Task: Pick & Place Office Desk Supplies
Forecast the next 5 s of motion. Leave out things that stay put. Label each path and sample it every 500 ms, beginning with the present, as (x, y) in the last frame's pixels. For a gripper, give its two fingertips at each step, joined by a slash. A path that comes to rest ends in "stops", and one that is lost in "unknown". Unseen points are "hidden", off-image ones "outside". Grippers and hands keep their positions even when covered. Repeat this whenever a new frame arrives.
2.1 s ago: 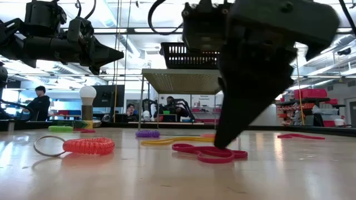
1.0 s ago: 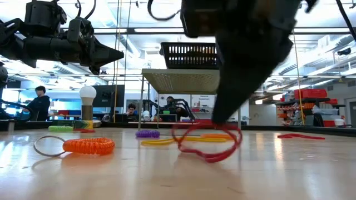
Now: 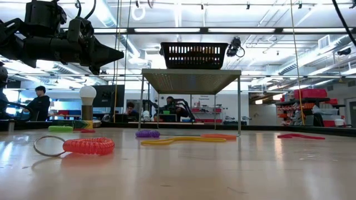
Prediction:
red rubber band: (151, 2) (177, 30) (186, 53) (189, 61) stops
robot's right gripper: outside (182, 24)/(182, 24) (188, 53)/(189, 53) (189, 68)/(189, 68) (186, 67)/(190, 68) (195, 46)/(196, 46) (196, 21)/(196, 21) (191, 31)/(191, 31) (203, 48)/(203, 49) (212, 61)/(212, 61) (214, 56)/(214, 57)

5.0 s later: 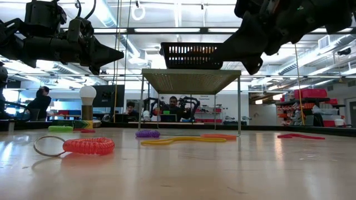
robot's right gripper: (214, 56)/(214, 57) (217, 54)/(216, 55) (222, 65)/(222, 65) (222, 65)/(222, 65) (218, 73)/(218, 73) (198, 84)/(198, 85) (191, 80)/(191, 80) (193, 78)/(193, 78) (216, 89)/(216, 90) (236, 113)/(236, 114) (236, 138)/(237, 137)

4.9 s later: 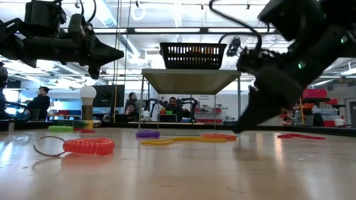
orange rubber band: (219, 137) (217, 136) (214, 135) (219, 137) (235, 137) (252, 138) (264, 140) stops
robot's right gripper: (235, 130)/(236, 130) (229, 136)/(230, 135) (225, 133)/(226, 132) (223, 133)/(224, 132) (225, 138)/(225, 137) (242, 121)/(242, 121) (278, 137)/(275, 138) (275, 139)/(272, 139) (273, 134)/(273, 134) (257, 75)/(257, 75) (268, 124)/(269, 125)

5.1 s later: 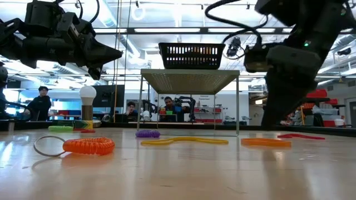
orange rubber band: (266, 142) (266, 142) (245, 84) (221, 58) (198, 32) (192, 48) (193, 61) stops
robot's left gripper: (121, 55)/(121, 54) (121, 54)/(120, 53) (121, 54)/(120, 53) (121, 55)/(120, 54) (121, 56)/(120, 55) (120, 57)/(120, 56) (120, 58)/(120, 57) (122, 52)/(121, 52) (123, 59)/(123, 59) (109, 75)/(110, 75) (81, 109)/(81, 110)
robot's right gripper: (266, 128)/(267, 129) (266, 141)/(266, 141) (247, 76)/(247, 76) outside outside (191, 48)/(191, 48) (187, 68)/(188, 68) (192, 55)/(195, 57) (217, 50)/(218, 50) (234, 38)/(234, 38) (234, 23)/(234, 23)

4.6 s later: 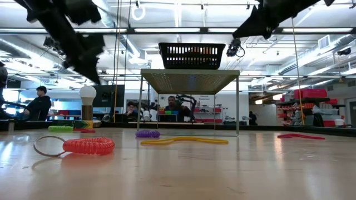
Crayola crayon box: (86, 124) (84, 125) (82, 125) (80, 125) (80, 125) (79, 125) (78, 125) (77, 125) (79, 122) (86, 116) (95, 113)
green coil keychain: (61, 128) (56, 129) (52, 129) (48, 129) (48, 129) (45, 129) (42, 129) (38, 129) stops
red rubber band: (84, 131) (87, 131) (90, 131) (93, 131) stops
robot's left gripper: (99, 84)/(100, 84) (77, 113)/(77, 114) (84, 119)/(84, 119) (94, 109)/(95, 110) (93, 116)/(91, 117) (94, 122)/(91, 121) (88, 121)/(87, 121) (91, 124)/(89, 122) (91, 115)/(91, 115) (91, 95)/(91, 95) (98, 73)/(98, 73)
robot's right gripper: (233, 36)/(233, 36) (235, 22)/(235, 22) (236, 20)/(236, 21) (236, 21)/(236, 21) (237, 24)/(237, 24) stops

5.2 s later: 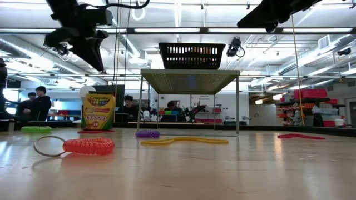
Crayola crayon box: (98, 112) (98, 112) (98, 112) (97, 111) (101, 107) (104, 102) (108, 103) (112, 105) (117, 107) stops
robot's left gripper: (101, 70)/(101, 70) (101, 79)/(98, 80) (102, 94)/(98, 95) (96, 101)/(92, 101) (92, 66)/(84, 65) (100, 85)/(89, 87) (109, 89)/(97, 91) (118, 86)/(97, 91) (124, 62)/(106, 67) (109, 33)/(104, 30) (128, 1)/outside
robot's right gripper: (239, 25)/(239, 25) (239, 26)/(239, 26) (239, 26)/(239, 26) (239, 26)/(239, 26) (239, 26)/(239, 26) (239, 26)/(239, 26) (240, 26)/(240, 26) (240, 26)/(240, 26) (240, 26)/(240, 26) (240, 34)/(240, 34) (244, 54)/(244, 54)

